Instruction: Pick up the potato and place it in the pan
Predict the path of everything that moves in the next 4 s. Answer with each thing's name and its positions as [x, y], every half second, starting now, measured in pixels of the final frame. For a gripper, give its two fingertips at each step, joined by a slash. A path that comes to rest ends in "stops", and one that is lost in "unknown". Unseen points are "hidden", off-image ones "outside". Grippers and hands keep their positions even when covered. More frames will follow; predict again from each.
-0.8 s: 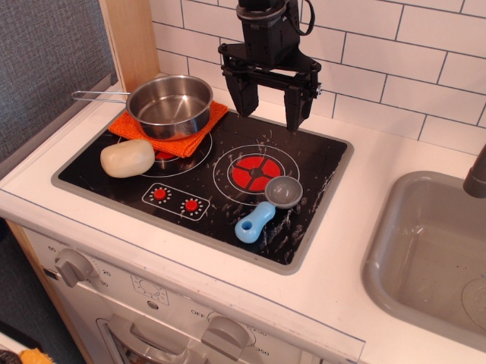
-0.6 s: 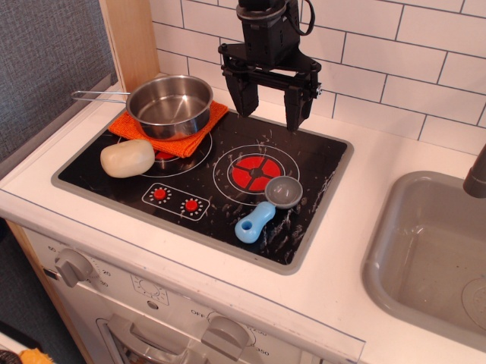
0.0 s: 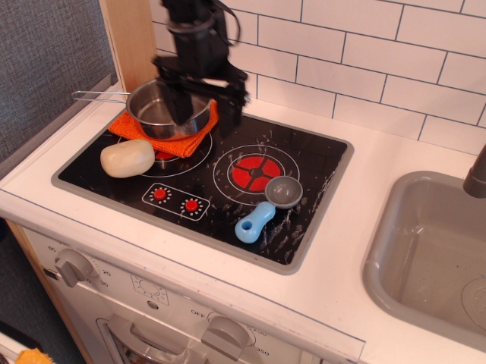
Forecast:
beige potato: [128, 158] [127, 159] [126, 159] [124, 155] [122, 133] [128, 97] [143, 74] [150, 87] [151, 101]
black robot gripper: [182, 124]/[227, 136] [135, 113]/[171, 134] [117, 140]/[152, 160] [103, 159]/[137, 178] [103, 145]/[138, 162] [109, 115]/[147, 128] [123, 94]/[163, 103] [137, 95]/[178, 105] [149, 91]/[191, 104]

